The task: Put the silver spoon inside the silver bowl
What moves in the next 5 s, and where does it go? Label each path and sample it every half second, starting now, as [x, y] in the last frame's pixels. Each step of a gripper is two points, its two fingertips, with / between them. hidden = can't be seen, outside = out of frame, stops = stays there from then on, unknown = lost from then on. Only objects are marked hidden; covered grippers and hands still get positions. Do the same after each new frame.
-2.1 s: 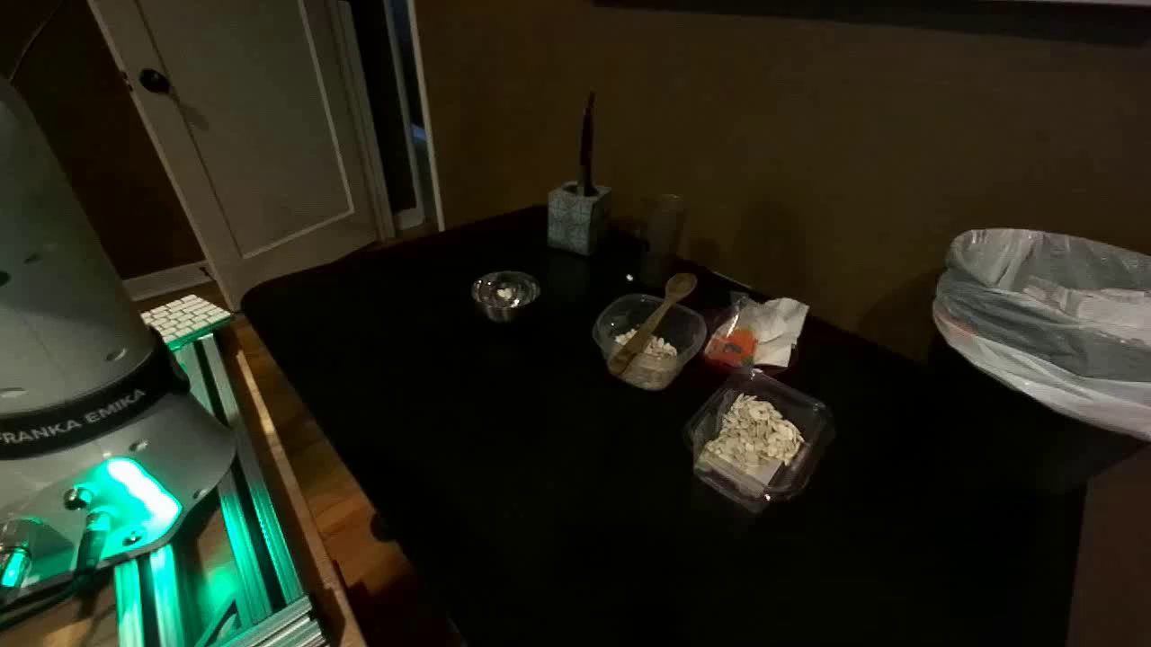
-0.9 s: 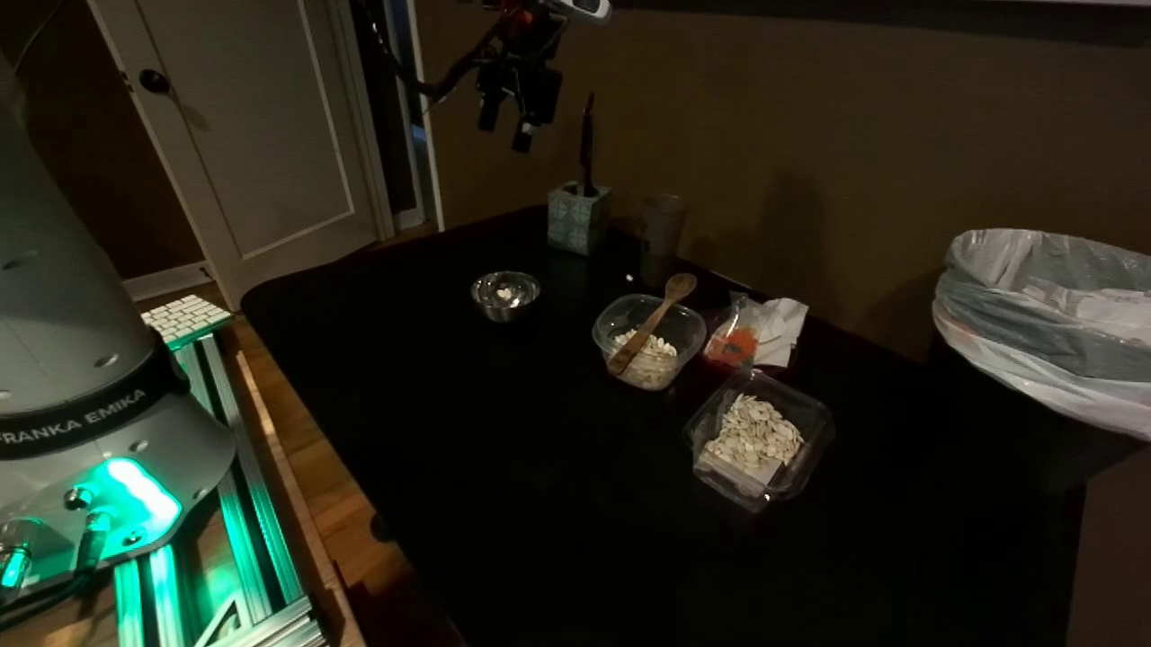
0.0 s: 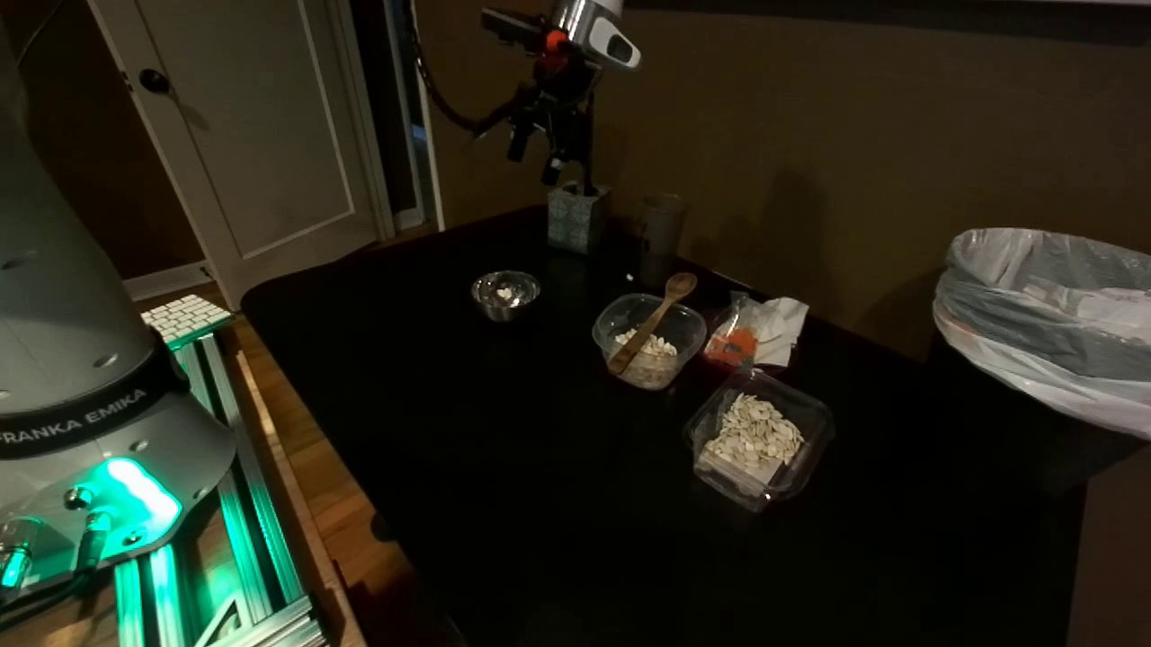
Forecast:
gripper: [549, 185]/[517, 163] [573, 250]/[541, 224] [605, 253]/[570, 231] [639, 269]/[601, 256] [635, 286]/[601, 274] [640, 296]/[605, 282] [645, 298]/[611, 284] [650, 310]/[627, 301] stops

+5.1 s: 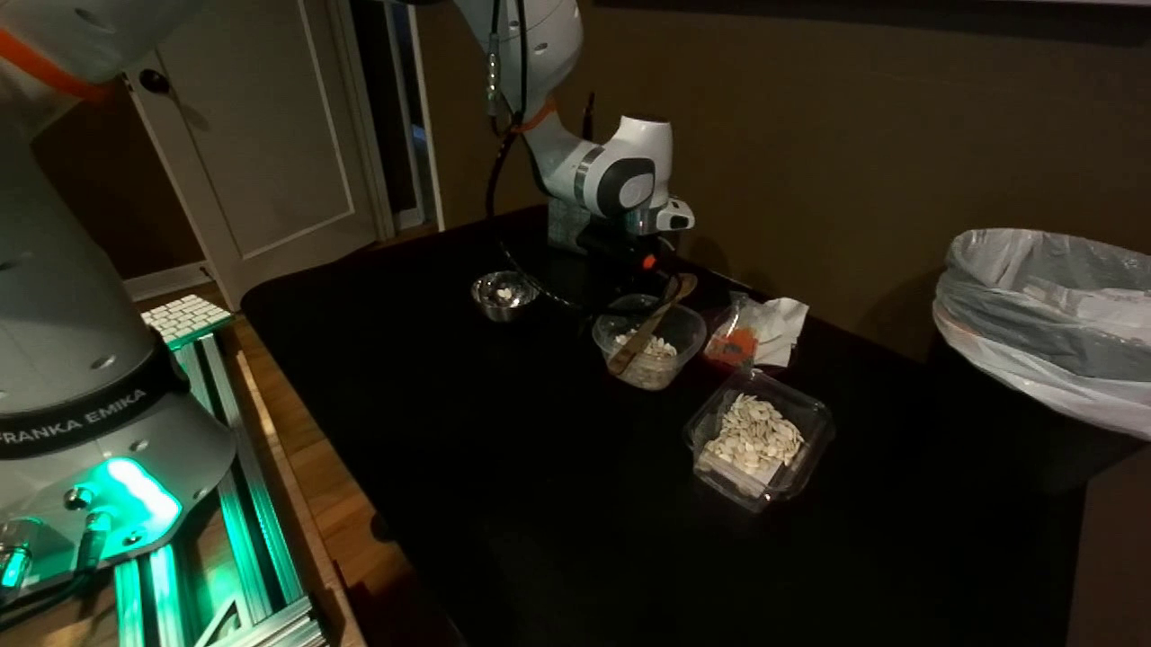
gripper: [644, 312]/[627, 304] [646, 316]/[633, 309] [629, 308]/[626, 307] [605, 279]/[602, 278] [580, 248]/[576, 248] [568, 243]/[565, 242] [559, 226]/[555, 226] [543, 238]/[540, 237] [522, 252]/[518, 251] [523, 270]/[520, 270] [528, 276]/[514, 274]

